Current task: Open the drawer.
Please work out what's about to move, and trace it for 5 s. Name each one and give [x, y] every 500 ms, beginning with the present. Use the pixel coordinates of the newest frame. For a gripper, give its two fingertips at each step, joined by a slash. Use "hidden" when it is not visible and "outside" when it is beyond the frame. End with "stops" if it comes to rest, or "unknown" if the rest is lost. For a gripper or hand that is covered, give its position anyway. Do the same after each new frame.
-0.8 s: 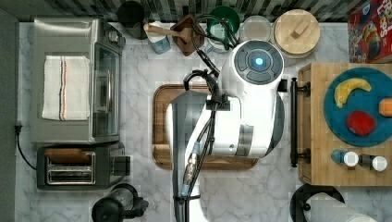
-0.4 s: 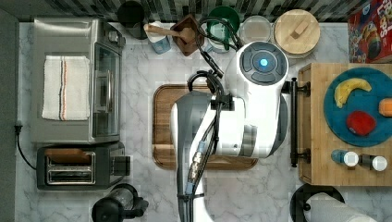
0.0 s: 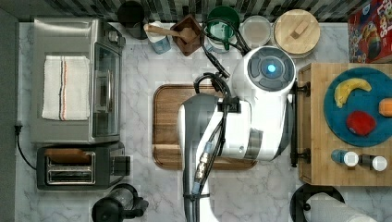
gripper: [249, 109]/[226, 86] [261, 114]/[233, 103] [281, 122]/[252, 115] [293, 125]/[265, 123] [302, 113]/[273, 112] [308, 116]/[279, 115] [312, 120]/[285, 117] [311, 122]/[284, 120] [305, 124]/[278, 123] [303, 127]/[277, 123] [302, 126]/[277, 122]

